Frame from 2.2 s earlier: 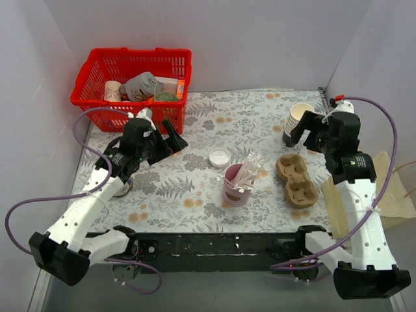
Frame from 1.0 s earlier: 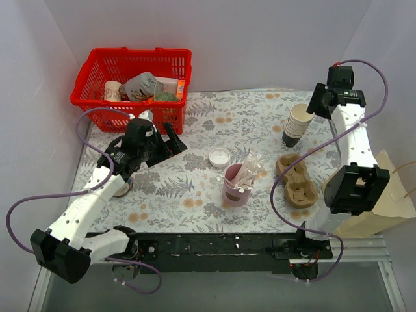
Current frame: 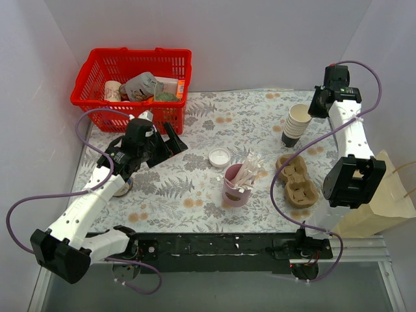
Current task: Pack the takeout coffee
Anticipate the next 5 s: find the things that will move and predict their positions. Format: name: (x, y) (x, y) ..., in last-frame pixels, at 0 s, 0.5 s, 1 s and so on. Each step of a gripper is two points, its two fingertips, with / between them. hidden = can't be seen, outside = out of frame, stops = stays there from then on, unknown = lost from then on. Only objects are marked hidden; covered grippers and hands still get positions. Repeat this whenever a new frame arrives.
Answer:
paper coffee cup: (298, 118) (297, 118) (294, 116) (277, 120) (264, 125) (258, 126) (258, 126) (258, 124) (259, 123) stops
stack of paper cups: (294, 128) (295, 128) (292, 127) (273, 131) (260, 135) (254, 136) (254, 136) (257, 134) stops
robot's left gripper: (167, 157)/(187, 146) (168, 158)/(188, 147) (171, 158)/(190, 147) (195, 148)/(213, 137) (225, 130)/(242, 122) (233, 132)/(249, 124) (234, 130)/(249, 122) (232, 132)/(247, 124) (231, 132)/(247, 123) (231, 134)/(248, 126) (232, 137)/(250, 131)
robot's right gripper: (314, 115)/(314, 115) (313, 114)/(313, 114) (310, 111)/(310, 111) (290, 117)/(290, 117) (279, 118)/(279, 118) (272, 121)/(272, 121) (271, 120)/(271, 120) (269, 117)/(269, 117) (269, 115)/(269, 115) (273, 117)/(273, 117) (275, 118)/(275, 118)

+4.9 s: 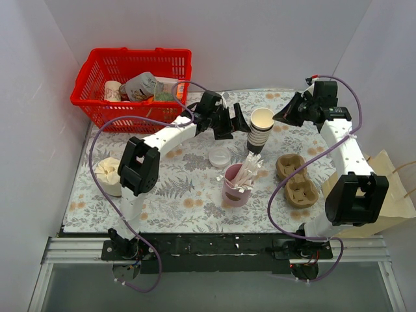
paper coffee cup: (261, 122) (264, 116) (271, 94) (206, 146) (184, 173) (182, 181) stops
robot's left gripper: (233, 137)/(250, 131) (226, 122)/(246, 116) (207, 106)/(229, 99) (165, 147)/(186, 136) (146, 174)/(168, 159) (150, 177)/(172, 164) (154, 175)/(175, 162) stops
robot's right gripper: (274, 117)/(274, 117) (278, 110)/(278, 110) (286, 90)/(286, 90) (214, 136)/(214, 136) (188, 164)/(188, 164) (189, 169)/(189, 169) (185, 168)/(194, 163) (203, 144)/(211, 139) (210, 158)/(215, 154) (210, 159)/(214, 156) (209, 160)/(212, 157)

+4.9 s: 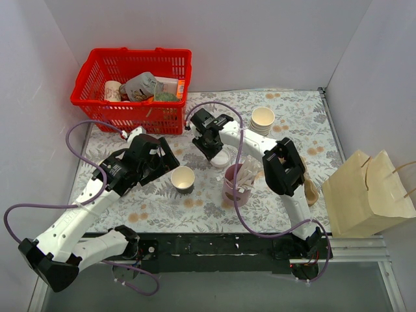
white plastic lid: (220, 157) (220, 157) (219, 156) (217, 155) (216, 149) hidden hidden (182, 173) (181, 175) stops
robot's left gripper: (156, 174)/(178, 162) (156, 174)/(178, 162) (157, 174)/(179, 161) (159, 173)/(180, 161) (163, 170)/(184, 159) (162, 162)/(178, 149) (178, 165)/(193, 154) (179, 167)/(187, 162) (179, 169)/(181, 167) (173, 177)/(175, 174) (171, 179)/(174, 176)
robot's right gripper: (209, 160)/(212, 157) (210, 161)/(212, 159) (211, 160)/(211, 160) (210, 157)/(210, 157) (207, 148)/(207, 148) (199, 167)/(199, 167) (193, 172)/(193, 172) (190, 181)/(190, 181) (192, 193)/(187, 170) (187, 188)/(190, 166) (177, 188)/(180, 175)

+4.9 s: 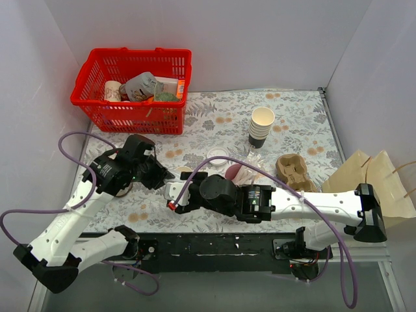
white plastic lid: (180, 177) (180, 177) hidden (191, 156) (189, 170) (186, 174) (185, 175) (188, 173) stops
robot's left gripper: (170, 179)/(173, 176) (172, 179)/(175, 175) (163, 182)/(178, 160) (155, 165)/(171, 145) (165, 180)/(184, 164) (164, 180)/(181, 163) (162, 181)/(178, 165) (161, 188)/(178, 172) (162, 193)/(178, 177) (165, 192)/(179, 175) (166, 196)/(179, 179)
robot's right gripper: (179, 192)/(182, 174) (175, 189)/(178, 179) (178, 183)/(179, 181) (191, 160)/(192, 159) (186, 171)/(187, 170) (184, 172)/(184, 171) (184, 174)/(185, 174) (185, 174)/(189, 173) (186, 174)/(192, 172) stops

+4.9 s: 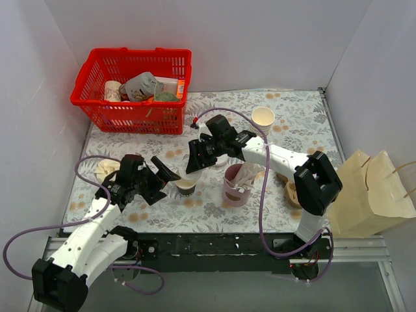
paper coffee cup: (185, 182) (184, 184) (185, 183) (180, 186) (180, 186) (179, 187) (179, 188) stops
white plastic lid: (190, 172) (188, 175) (191, 173) (187, 176) (186, 177) (184, 179) (182, 181) (181, 184) (179, 186) stops
robot's right gripper: (186, 172)/(193, 169) (184, 174)/(191, 171) (186, 174)/(194, 171) (184, 175)/(191, 171) (184, 175)/(192, 171) (184, 177)/(192, 173) (183, 179)/(191, 175) (181, 182)/(190, 177) (178, 186)/(188, 180) stops

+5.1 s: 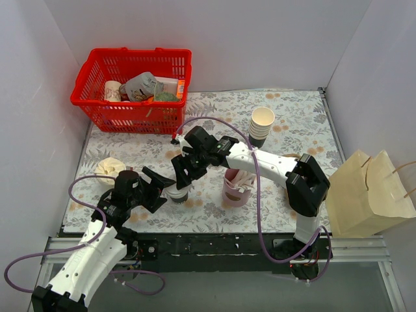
robot's left gripper: (166, 198)/(174, 181) (165, 199)/(172, 183) (165, 200)/(171, 186) (166, 200)/(171, 187) (168, 199)/(172, 188) (169, 200)/(174, 188) (166, 203)/(175, 184) (165, 196)/(177, 177) (159, 201)/(172, 182) (163, 199)/(168, 188) (167, 198)/(170, 190)
robot's right gripper: (177, 188)/(187, 181) (179, 190)/(189, 183) (180, 189)/(189, 184) (182, 188)/(187, 186) (184, 187)/(188, 187) (185, 186)/(189, 185) (181, 185)/(187, 183) (177, 185)/(188, 180) (173, 184)/(183, 179) stops

